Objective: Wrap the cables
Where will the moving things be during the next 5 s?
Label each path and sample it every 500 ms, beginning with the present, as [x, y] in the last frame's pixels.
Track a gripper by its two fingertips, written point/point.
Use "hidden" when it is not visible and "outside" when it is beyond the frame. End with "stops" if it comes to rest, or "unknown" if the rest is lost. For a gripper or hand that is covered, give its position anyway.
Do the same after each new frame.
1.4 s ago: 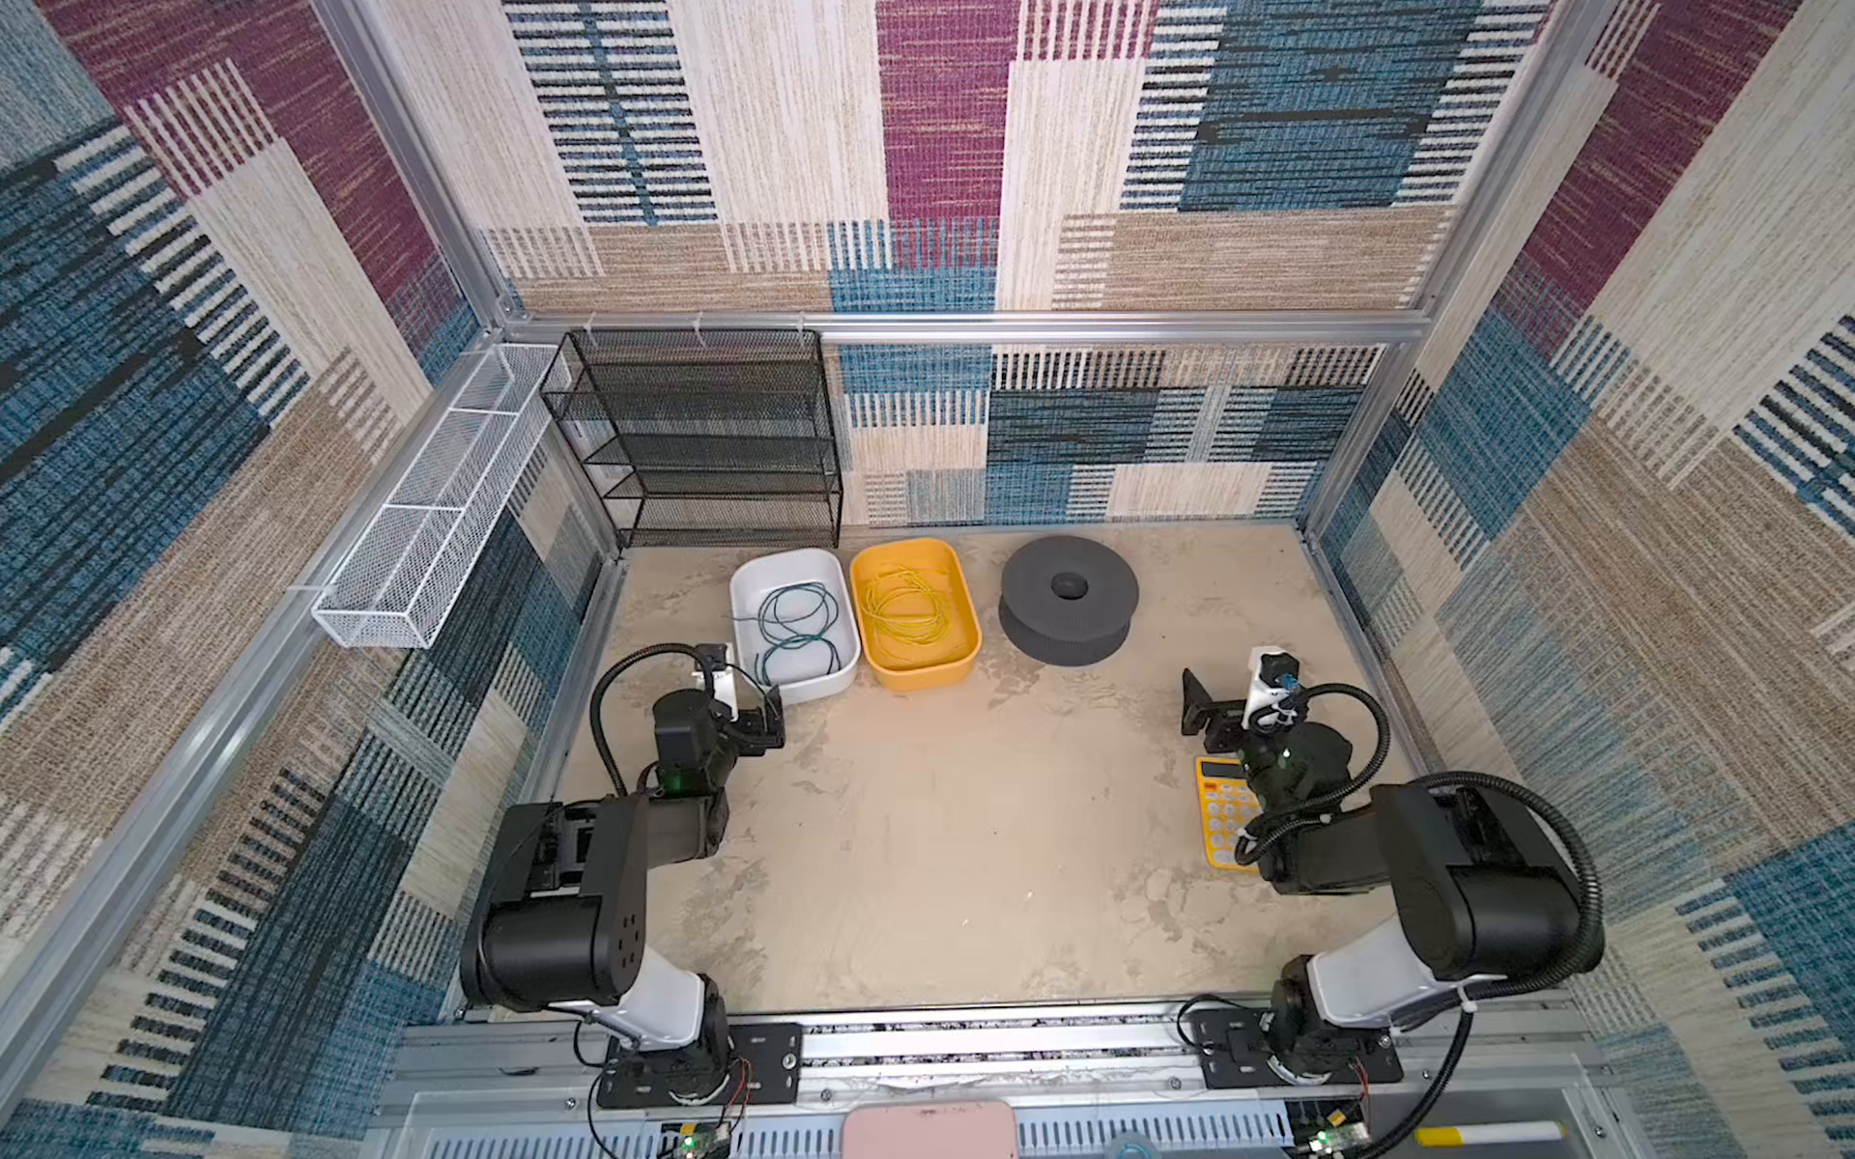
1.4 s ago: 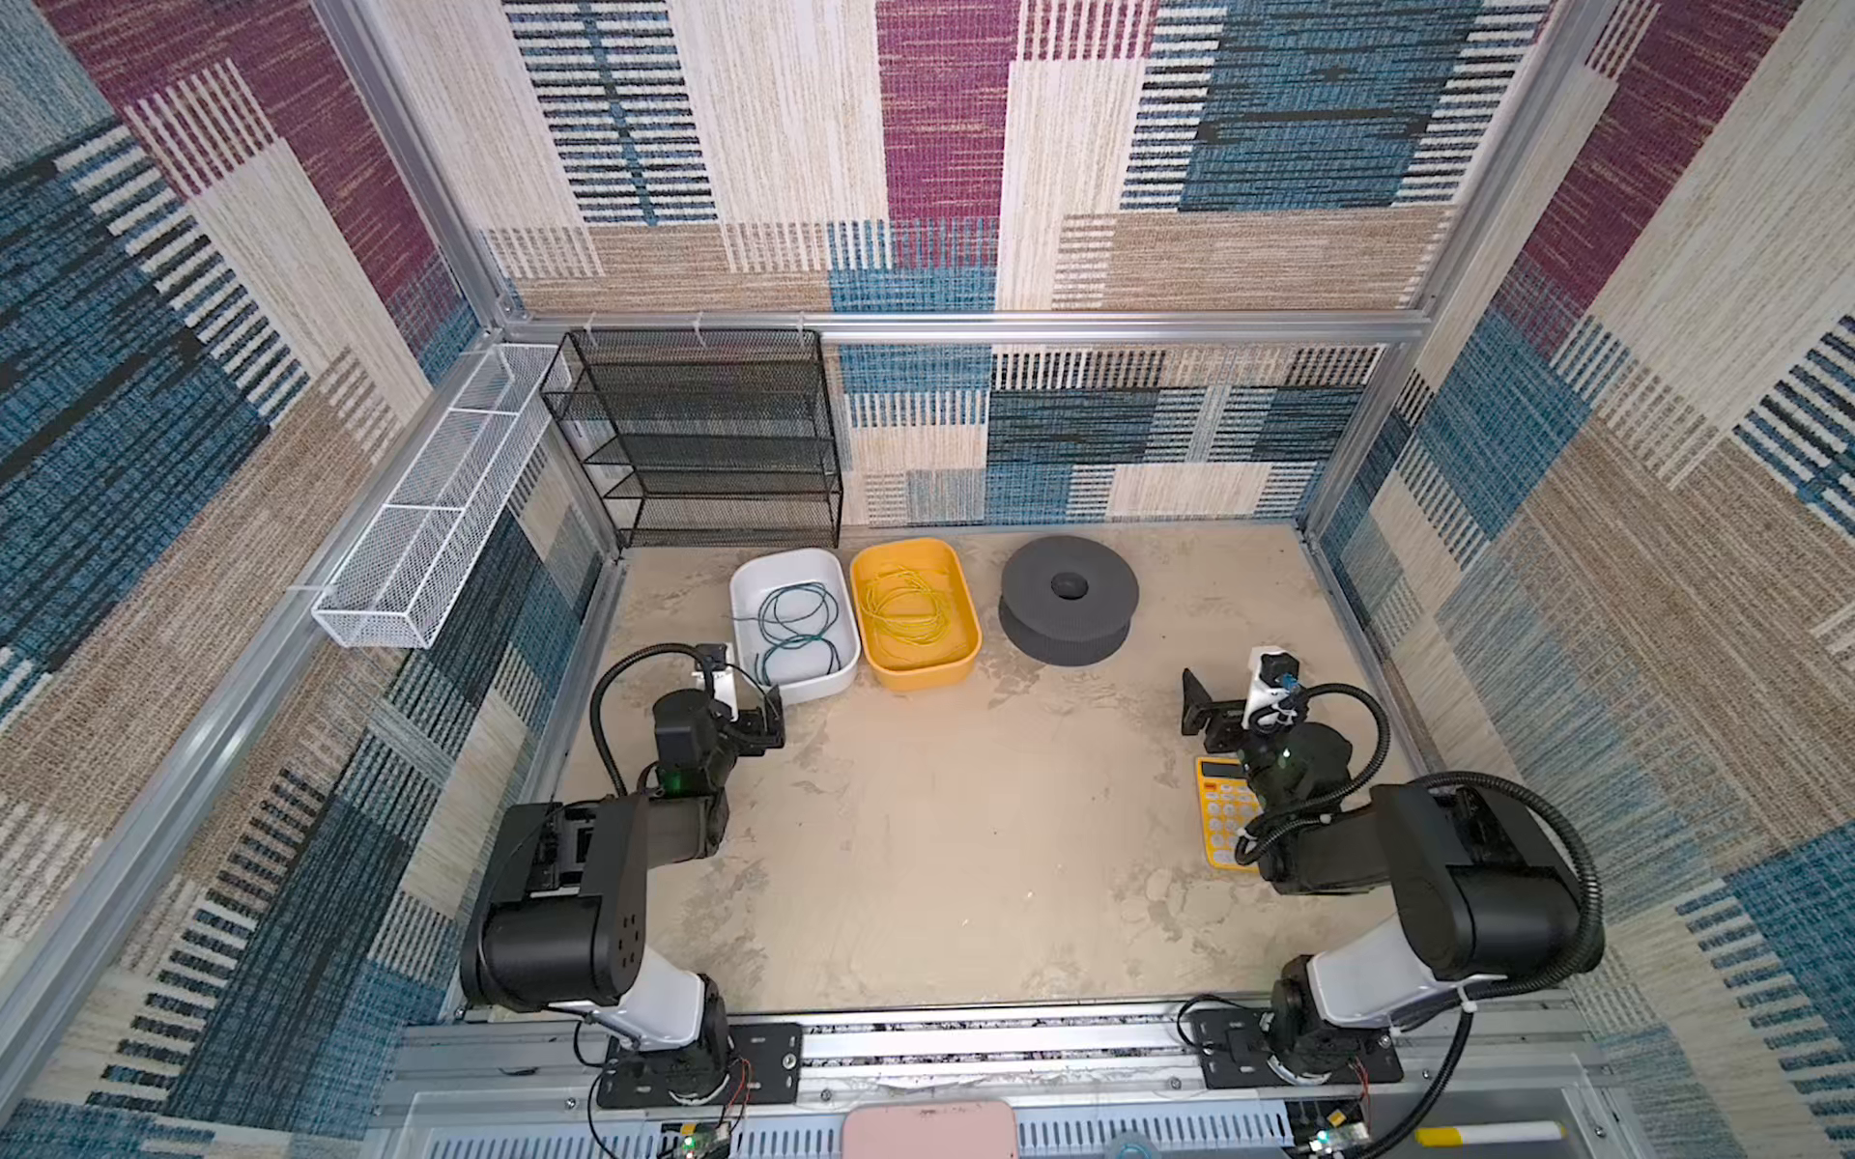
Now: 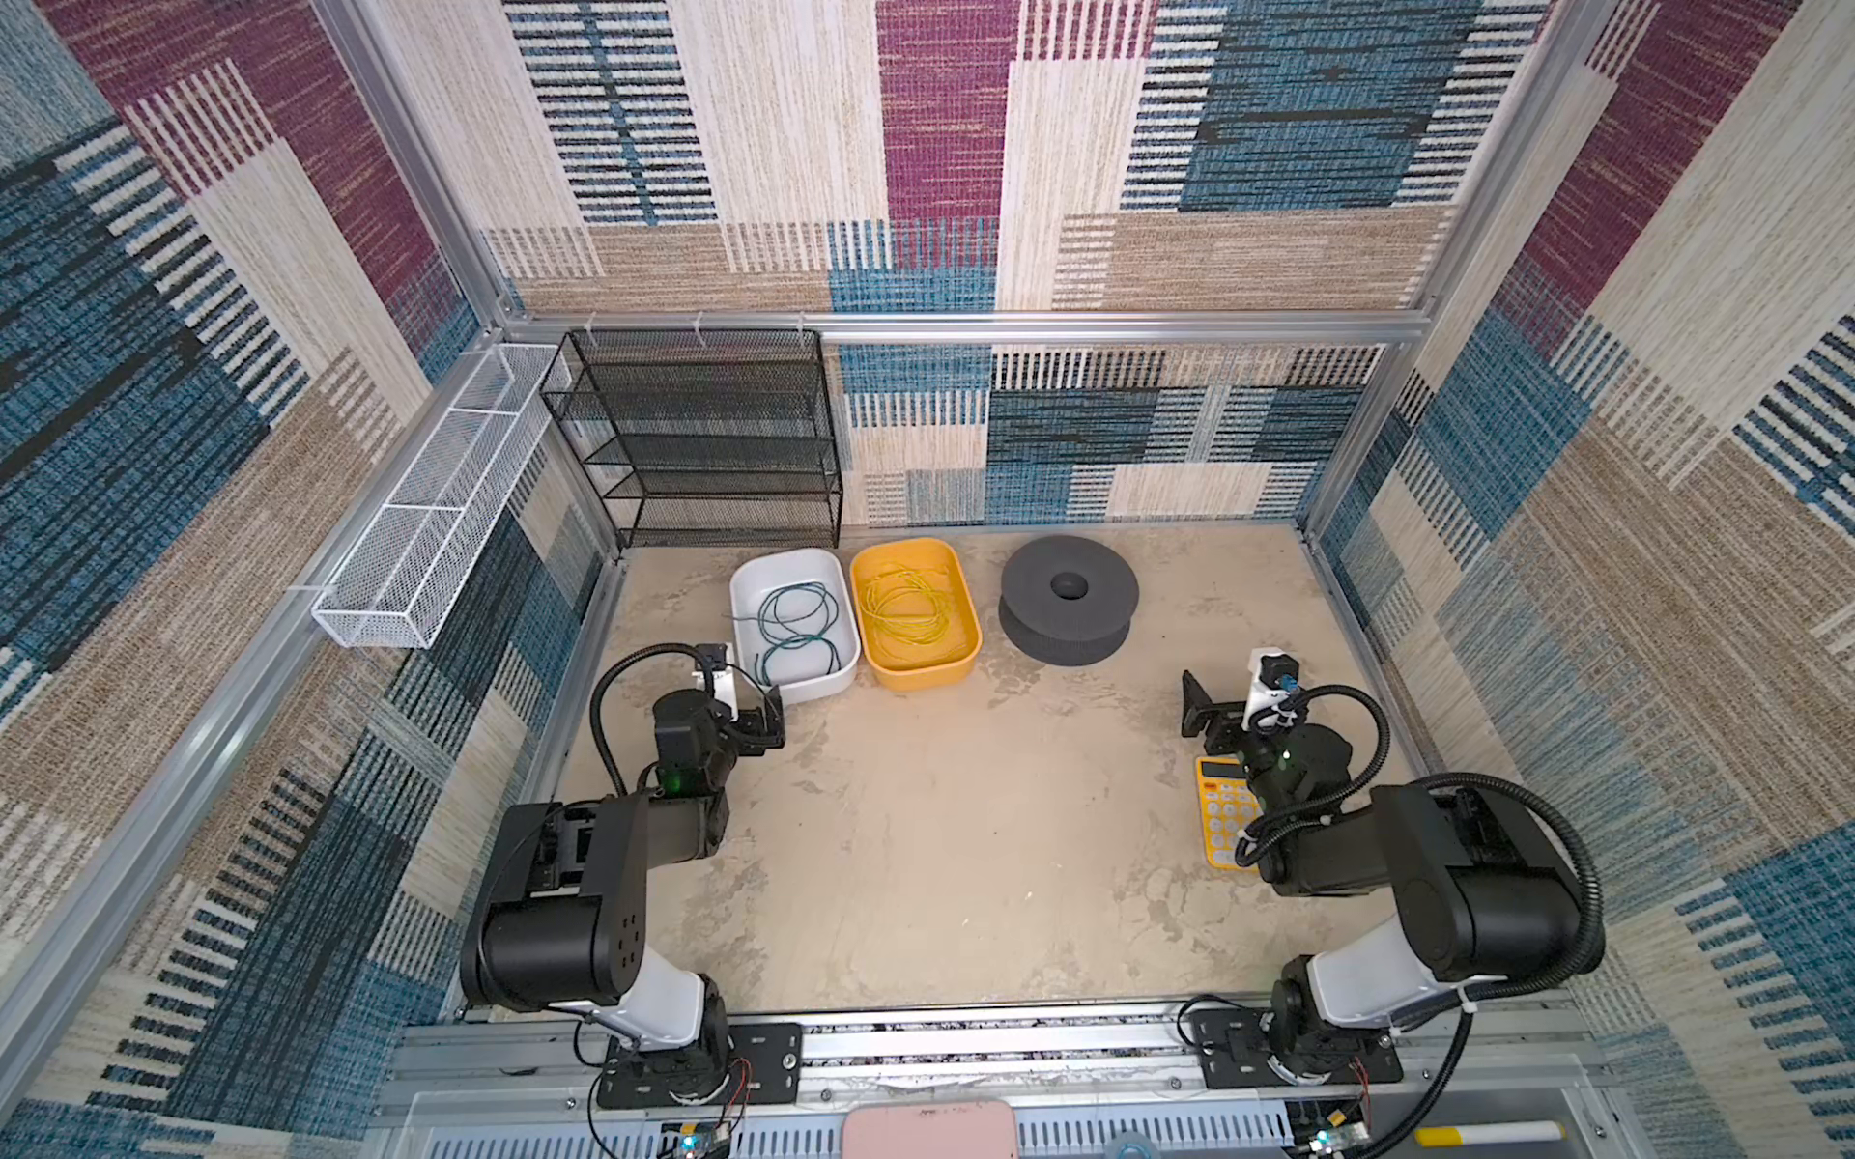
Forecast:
robot's left gripper: [706, 690]/[776, 691] [706, 690]/[776, 691] [706, 690]/[776, 691] [673, 651]/[751, 648] [689, 668]/[750, 644] [736, 718]/[776, 686] [804, 714]/[832, 687] [833, 704]/[854, 681] stops
robot's right gripper: [1187, 674]/[1258, 669] [1187, 674]/[1258, 669] [1187, 674]/[1258, 669] [1194, 617]/[1271, 615] [1191, 604]/[1240, 633] [1142, 615]/[1181, 637] [1126, 613]/[1153, 633] [1115, 615]/[1131, 635] [1110, 603]/[1122, 624] [1111, 593]/[1111, 595] [1117, 602]/[1117, 603]

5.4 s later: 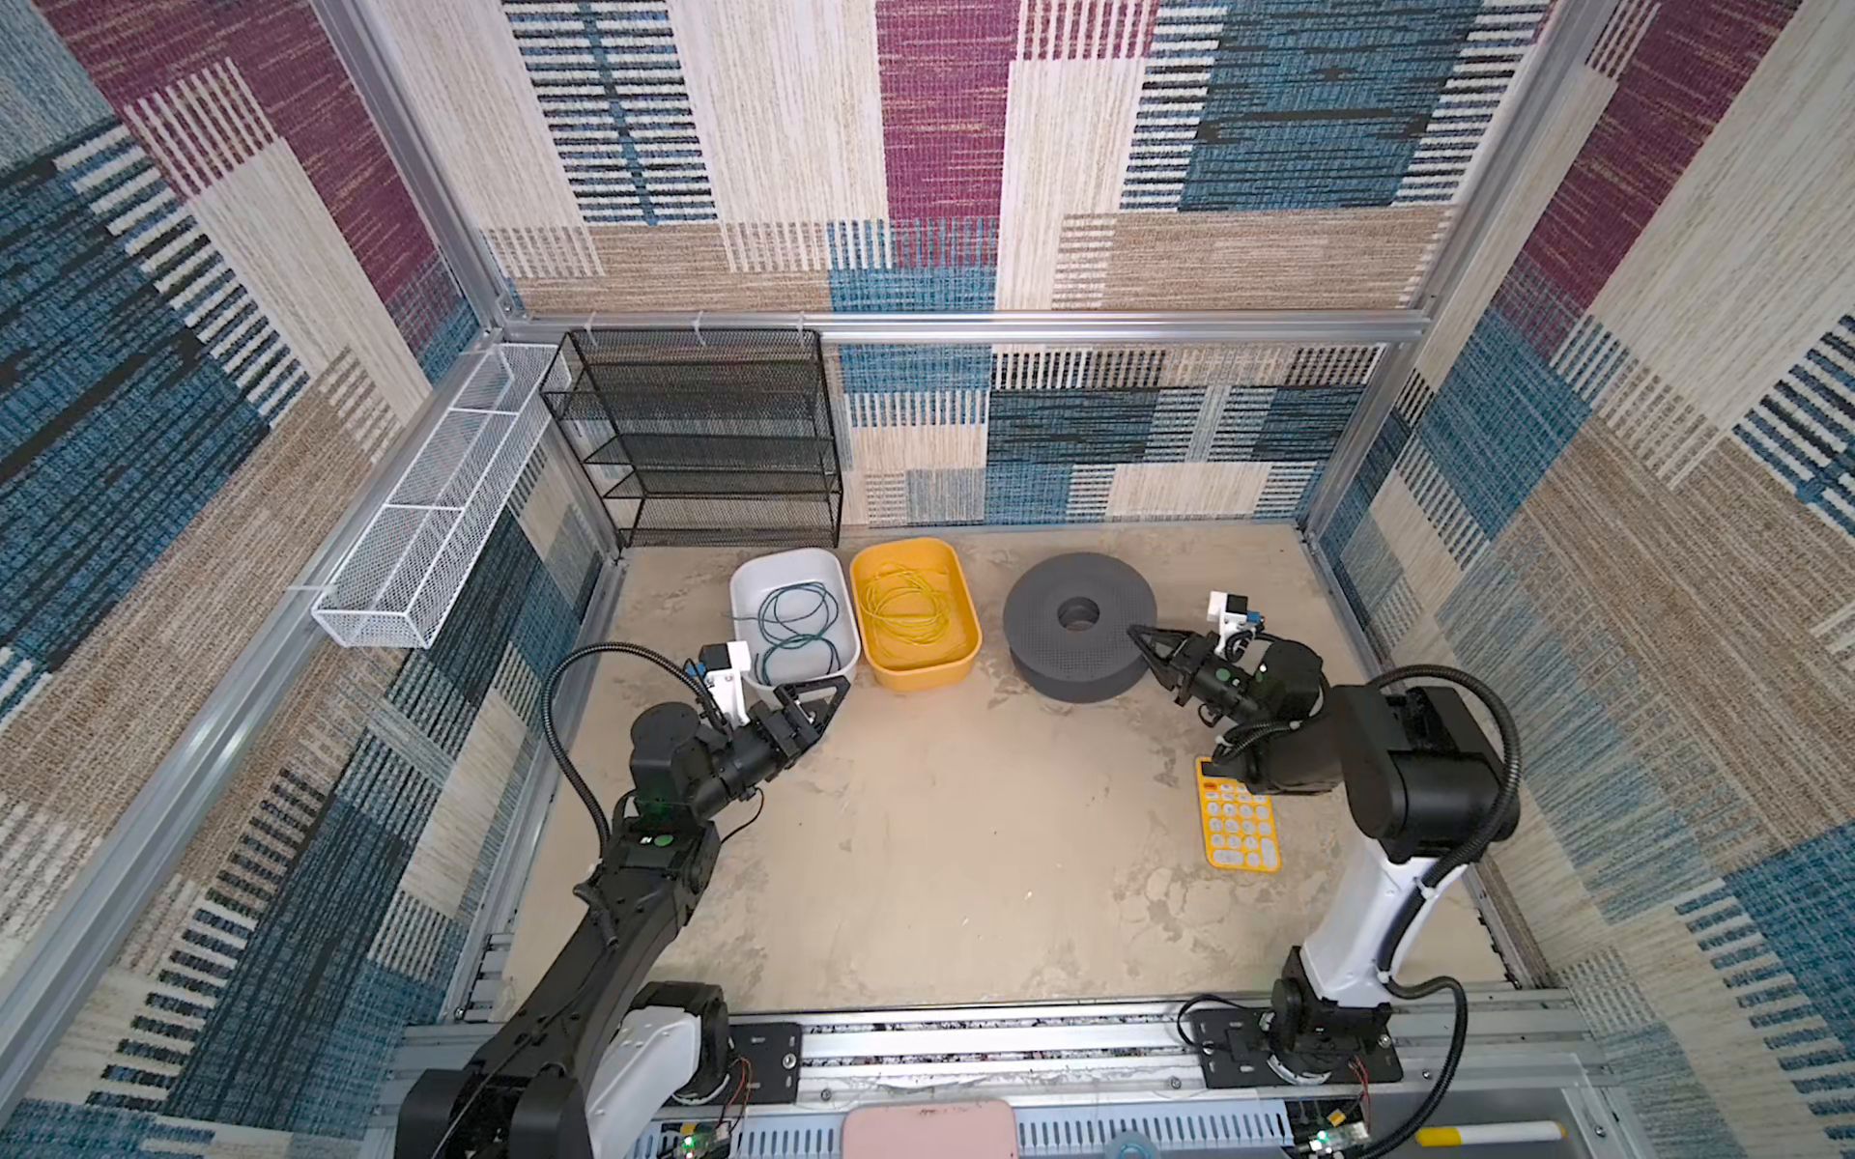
dark grey spool: [1078, 626] [1054, 703] [1004, 757] [964, 788] stops
robot's left gripper: [826, 705]/[846, 684] [815, 726]/[838, 704] [801, 754]/[829, 725] [802, 764]/[830, 733] [803, 757]/[833, 726] [789, 755]/[828, 721] [772, 756]/[817, 722] [739, 762]/[791, 721] [719, 774]/[771, 727] [731, 673]/[764, 647] [761, 654]/[793, 621]
robot's right gripper: [1131, 630]/[1131, 632] [1132, 712]/[1132, 713] [1068, 764]/[1068, 766] [1021, 785]/[1021, 786] [1012, 775]/[1020, 794] [1021, 765]/[1057, 795] [1045, 723]/[1091, 735] [1022, 645]/[1041, 648] [895, 611]/[913, 612] [877, 587]/[897, 586] [961, 651]/[993, 648]

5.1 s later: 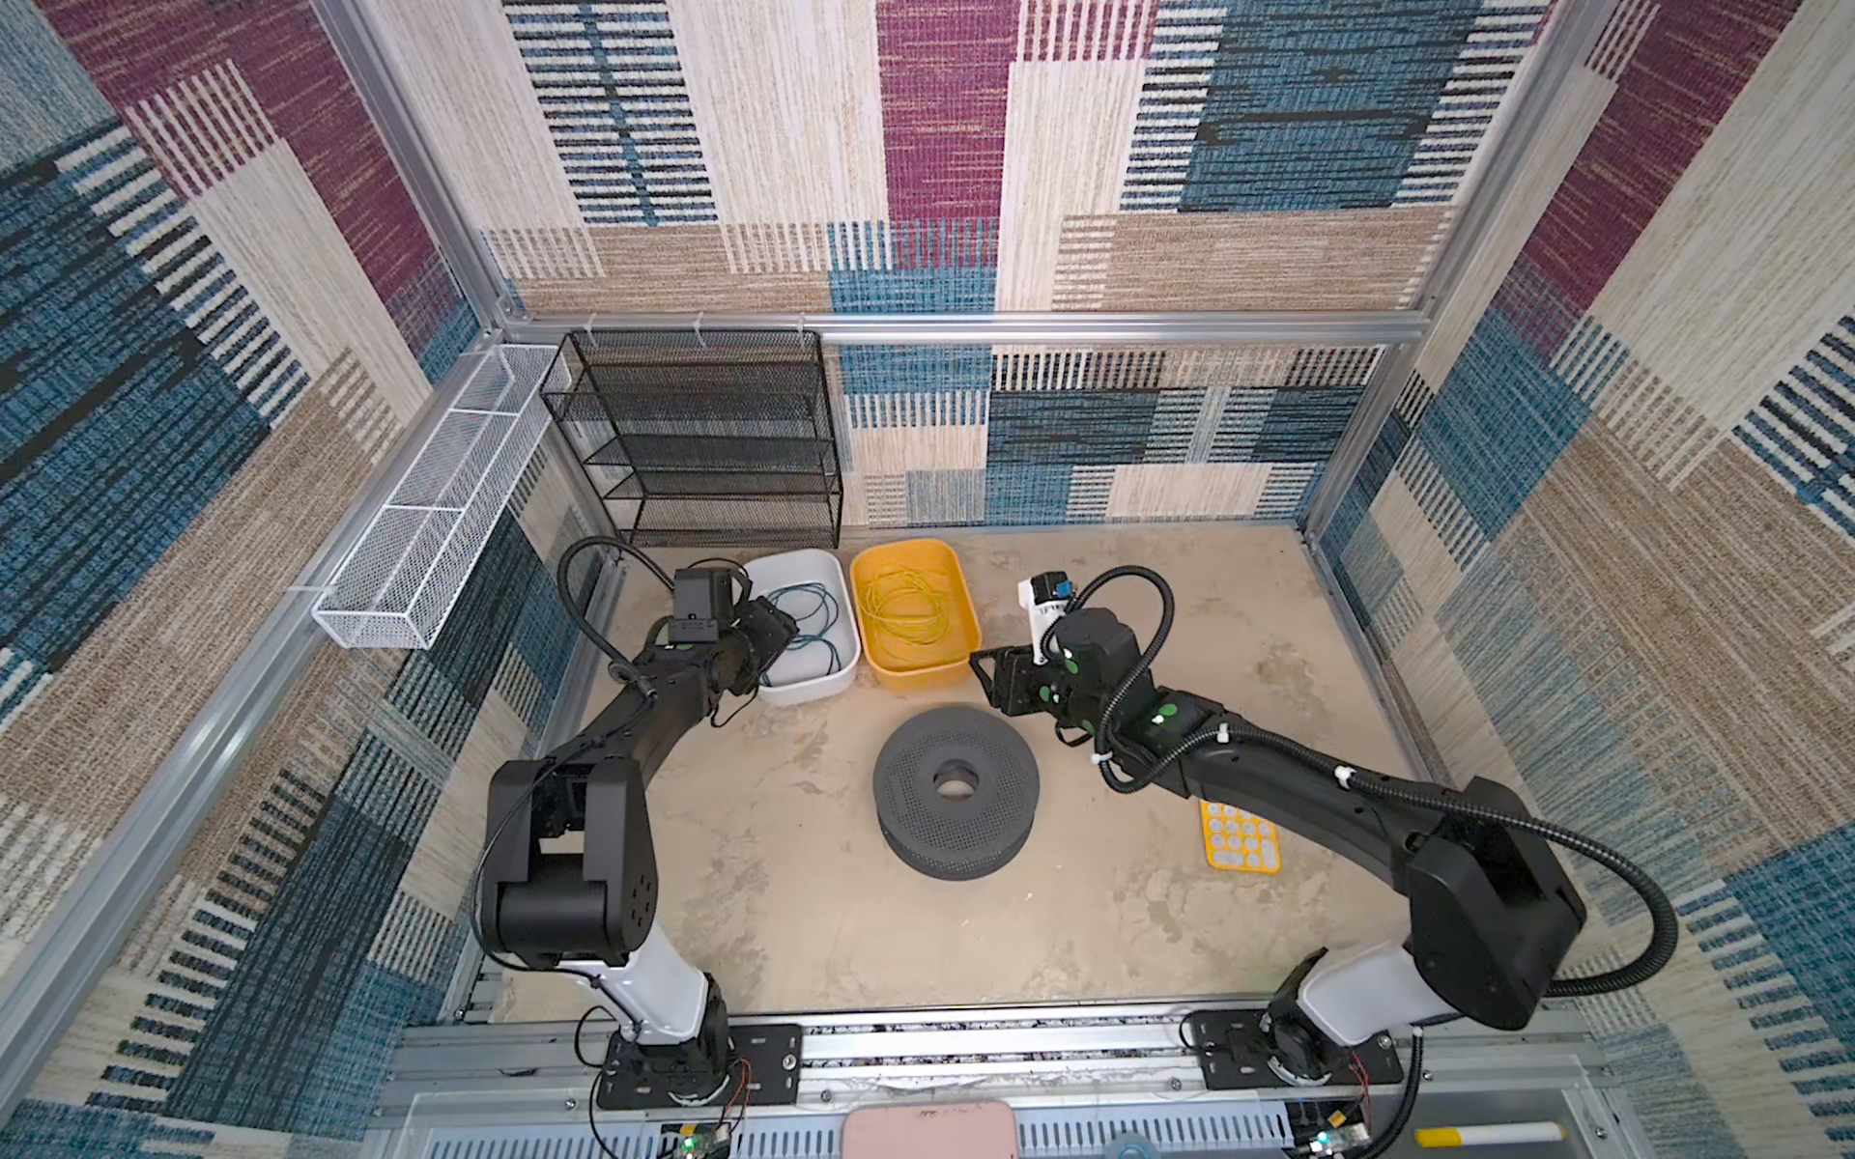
green cable: [794, 614] [794, 614] [794, 614] [788, 617] [788, 617] [775, 591] [800, 585] [854, 600] [907, 614] [913, 629] [932, 632]
robot's left gripper: [766, 654]/[794, 618] [770, 626]/[786, 593] [765, 624]/[781, 592] [770, 636]/[782, 611] [774, 613]/[775, 612] [765, 569]/[765, 568] [761, 561]/[762, 560] [850, 602]/[850, 601] [866, 613]/[866, 613] [871, 629]/[871, 628] [871, 633]/[872, 633]
robot's right gripper: [973, 657]/[1006, 654] [1023, 655]/[1057, 654] [1034, 641]/[1068, 641] [1029, 646]/[1063, 646] [1028, 646]/[1061, 645] [1037, 637]/[1071, 635] [1031, 641]/[1063, 638] [1003, 686]/[1025, 680] [978, 643]/[990, 639] [961, 622]/[967, 623] [956, 628]/[956, 627]

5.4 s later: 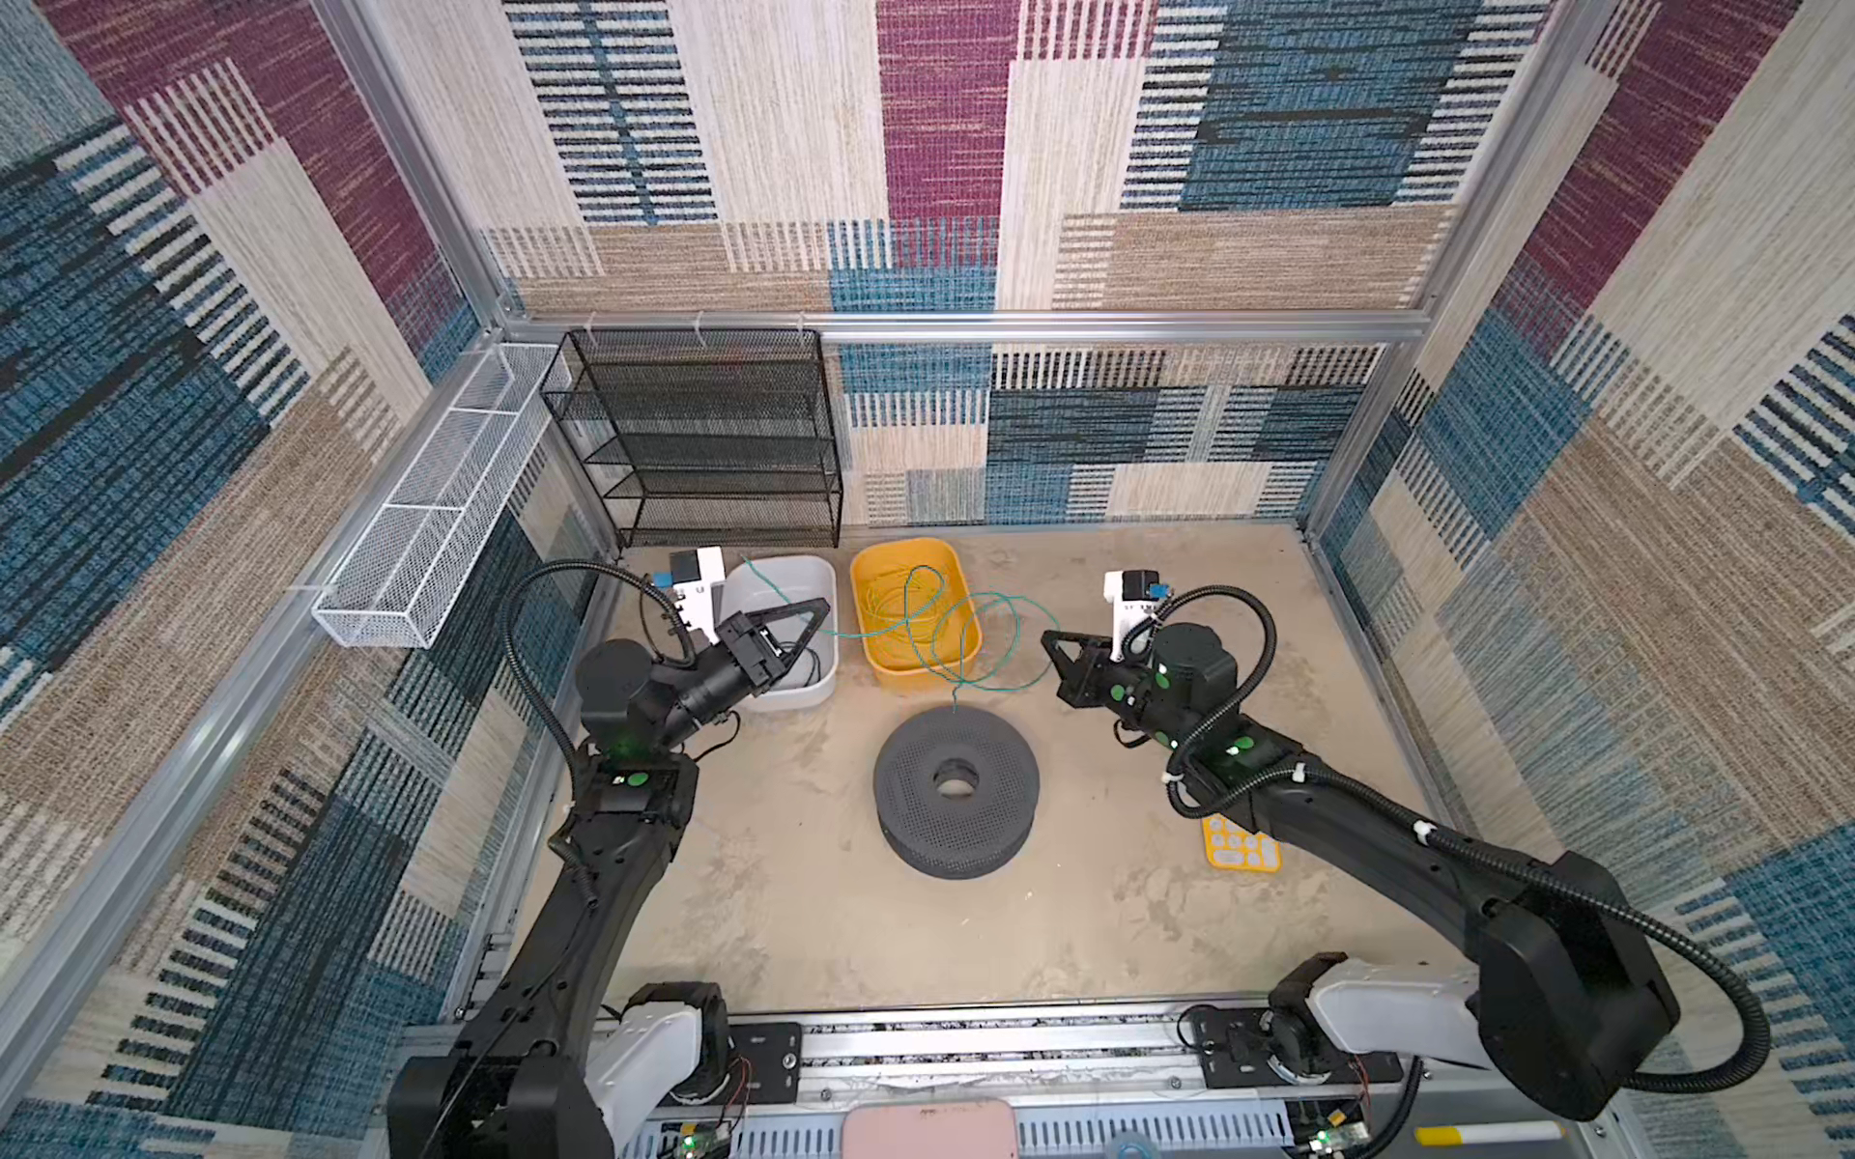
green cable: [948, 635] [999, 628] [1028, 627] [1024, 624] [1005, 606] [1016, 596] stops
robot's left gripper: [822, 604]/[823, 604] [758, 621]/[758, 620] [715, 700]/[716, 698] [712, 732]/[713, 731] [729, 692]/[751, 662] [775, 611]/[815, 598] [924, 561]/[972, 564] [959, 548]/[1001, 548] [983, 562]/[985, 562] [934, 584]/[936, 584] [889, 611]/[891, 612]
robot's right gripper: [1047, 637]/[1049, 637] [1143, 627]/[1145, 628] [1199, 595]/[1201, 596] [1217, 567]/[1219, 568] [1153, 558]/[1155, 558] [1145, 542]/[1146, 542] [1126, 540]/[1127, 541] [1119, 548]/[1119, 548] [1122, 545]/[1123, 546] [1155, 509]/[1155, 510] [1185, 473]/[1185, 475]

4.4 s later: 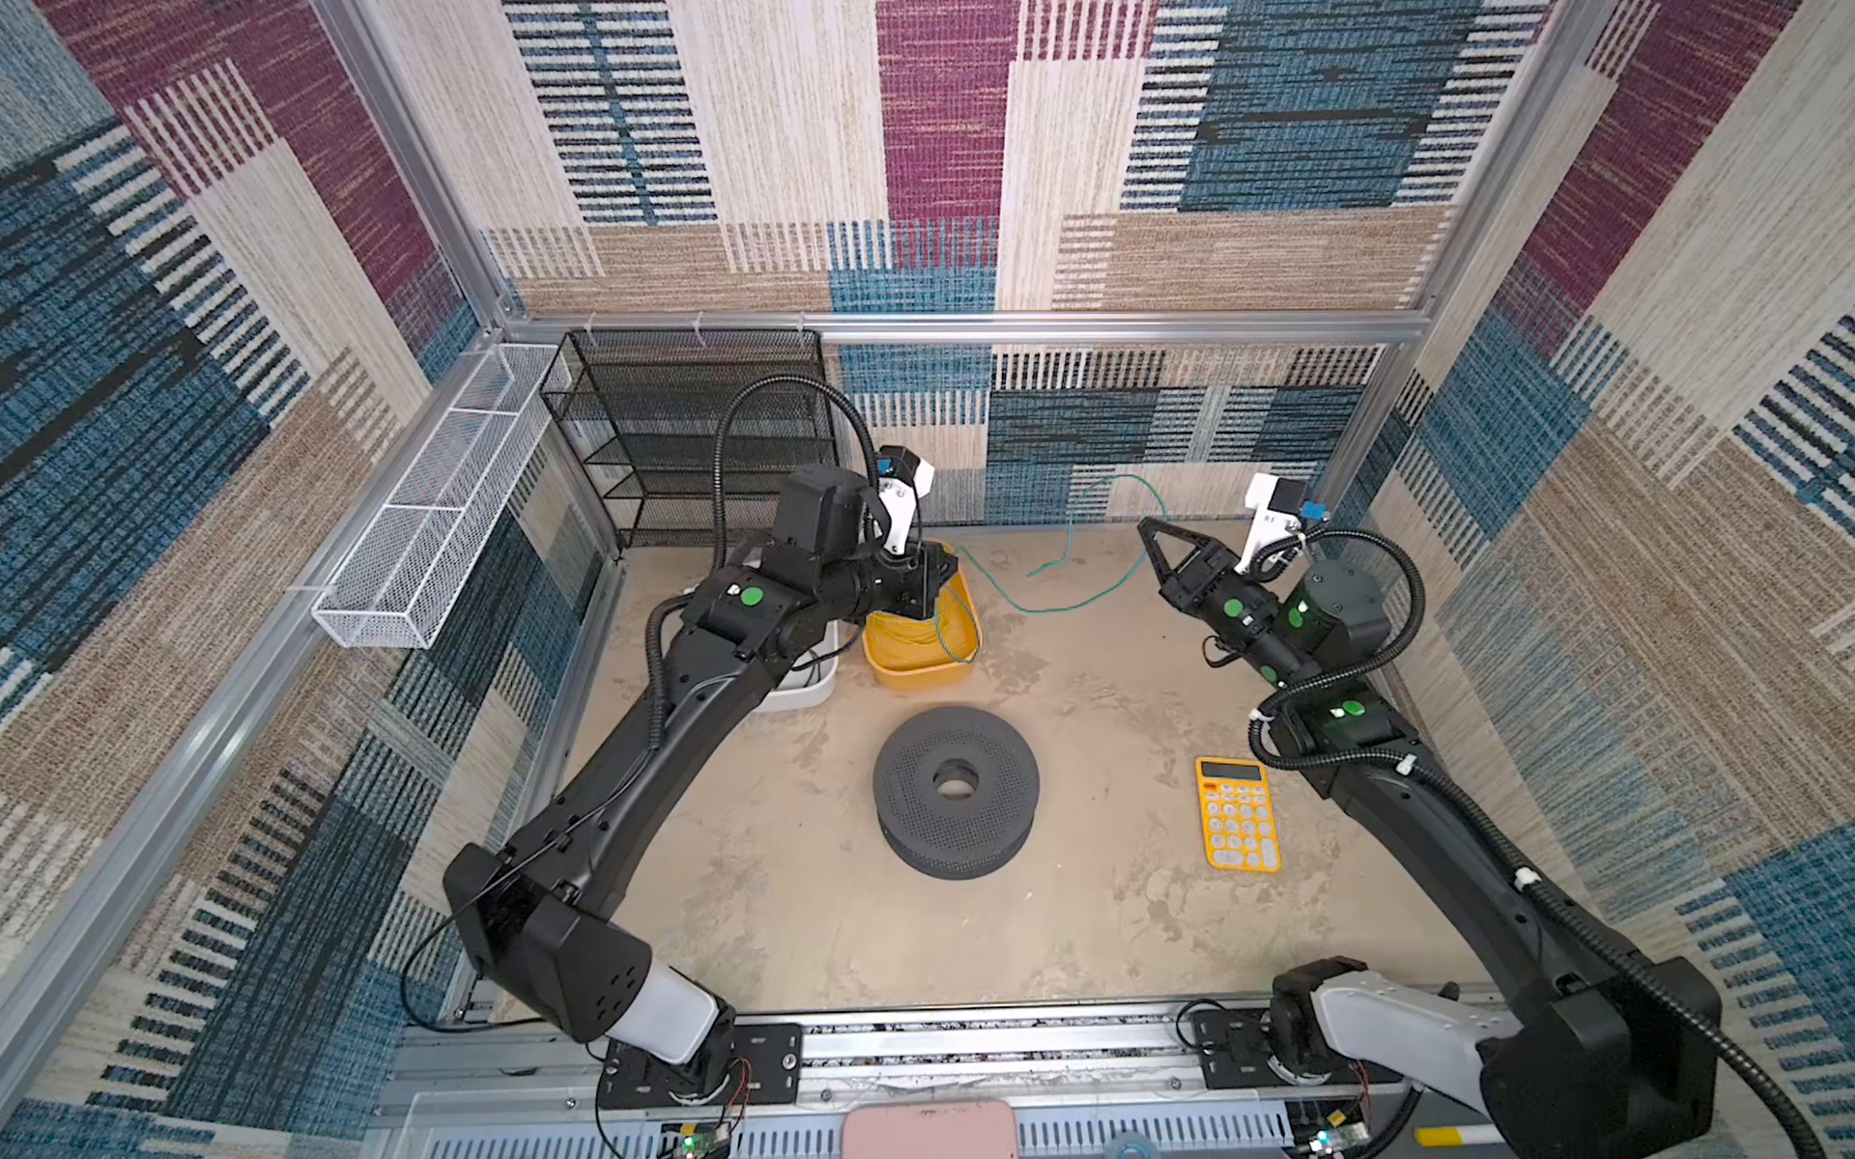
green cable: [1032, 579] [1025, 584] [1018, 589] [1012, 594] [1004, 585] [1000, 585] [1006, 599] [1011, 614] [1002, 617] [989, 622] [988, 637]
robot's left gripper: [955, 566]/[957, 566] [902, 629]/[903, 629] [852, 568]/[854, 569] [849, 650]/[851, 652] [854, 669]/[856, 671] [815, 625]/[869, 669] [926, 618]/[977, 673] [915, 647]/[974, 671] [993, 683]/[1030, 722] [1025, 664]/[1055, 713] [1035, 677]/[1037, 681]
robot's right gripper: [1145, 521]/[1146, 522] [1187, 479]/[1187, 480] [1121, 490]/[1121, 491] [1147, 522]/[1147, 523] [1149, 540]/[1148, 541] [1128, 557]/[1128, 557] [1130, 574]/[1130, 574] [1133, 588]/[1133, 589] [1126, 580]/[1126, 580] [1119, 591]/[1119, 592] [1120, 603]/[1120, 604]

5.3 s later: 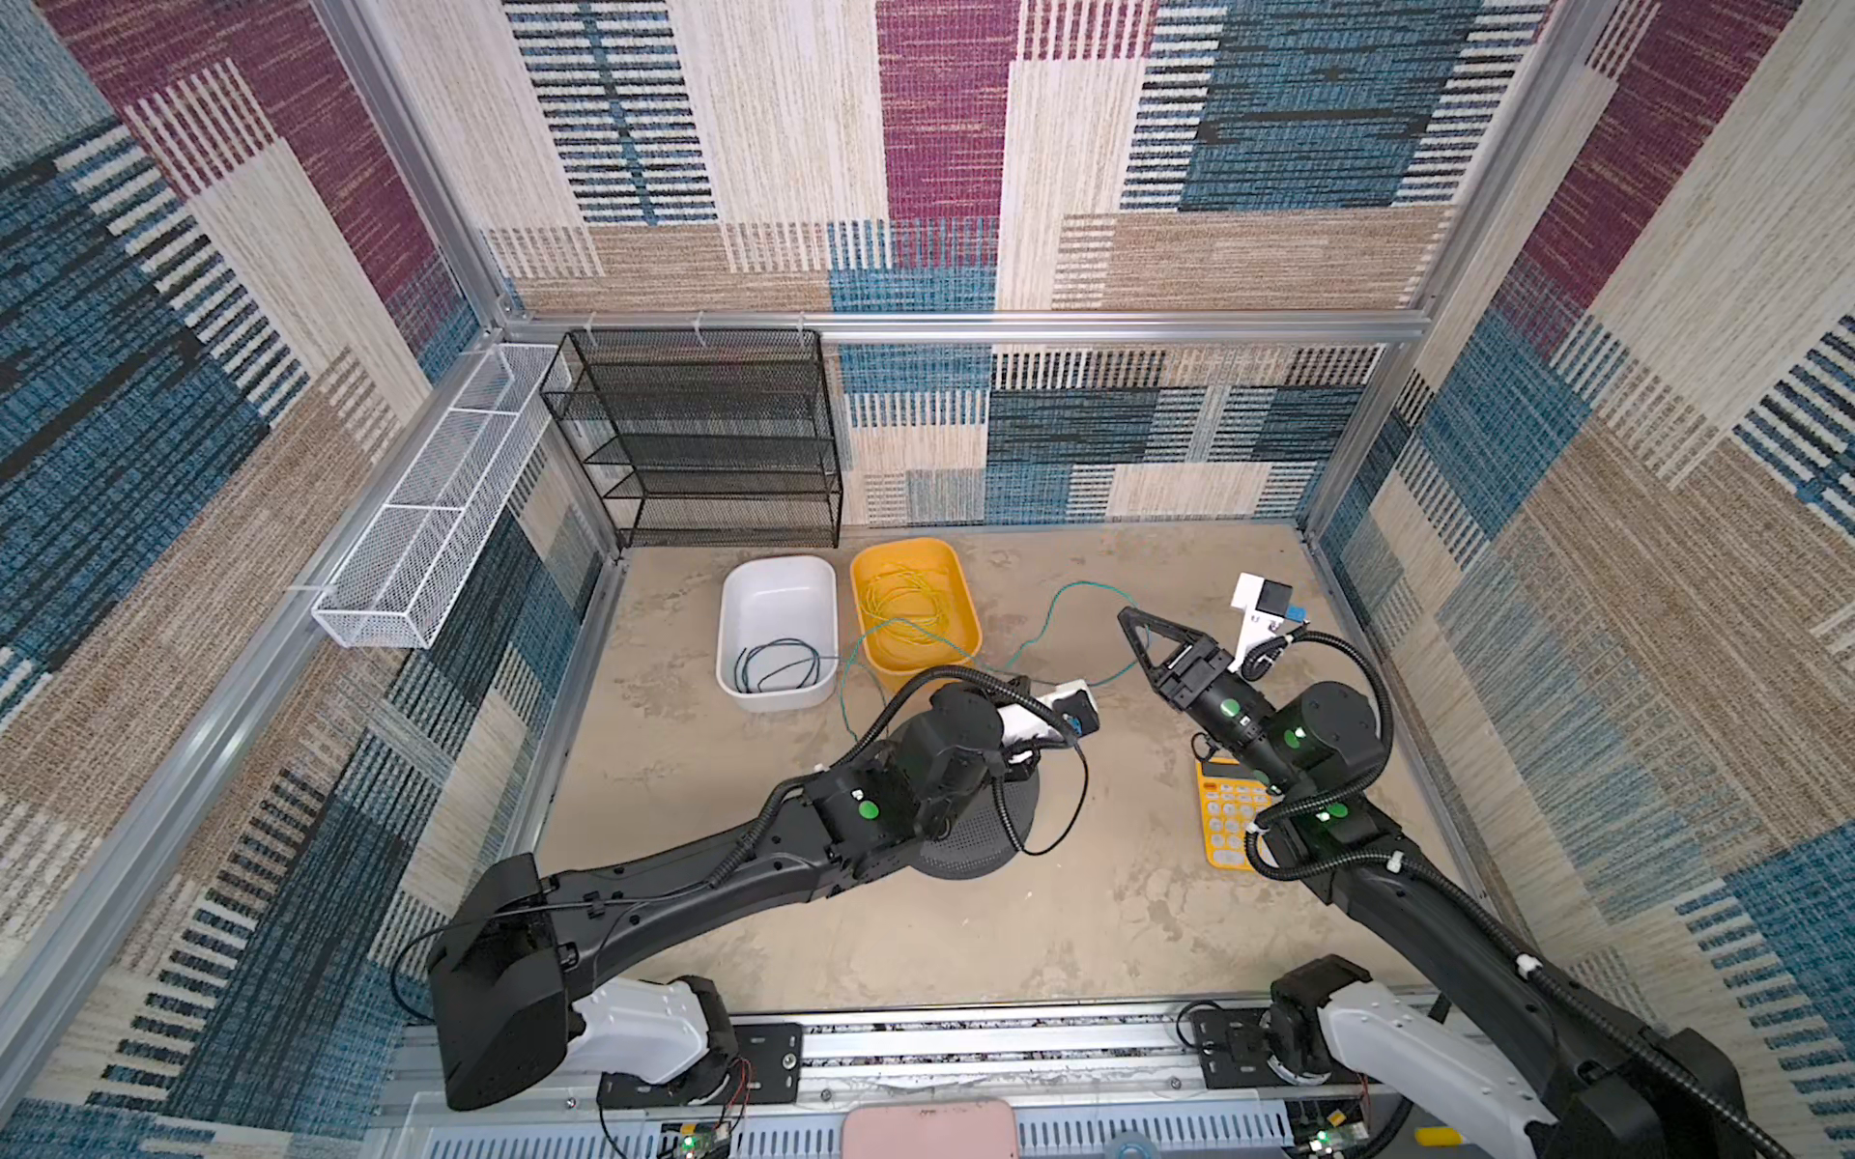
green cable: [988, 646] [1037, 788] [1074, 783] [1091, 764] [1100, 760] [1095, 750] [1065, 685] [1020, 633] [965, 600] [938, 570] [936, 568]
robot's left gripper: [1023, 681]/[1024, 683] [989, 684]/[990, 686] [921, 648]/[970, 693] [975, 616]/[1024, 661] [1035, 640]/[1073, 681] [1041, 660]/[1043, 663] [1008, 584]/[1010, 585] [950, 532]/[952, 533] [934, 531]/[936, 532] [923, 543]/[925, 544] [924, 548]/[926, 548]
robot's right gripper: [1122, 612]/[1125, 618] [1116, 593]/[1137, 600] [1103, 650]/[1137, 656] [1126, 657]/[1162, 664] [1144, 664]/[1183, 674] [1145, 665]/[1182, 674] [1148, 652]/[1174, 659] [1158, 614]/[1168, 624] [1071, 640]/[1075, 666] [1046, 568]/[1044, 602] [1032, 555]/[1033, 583]

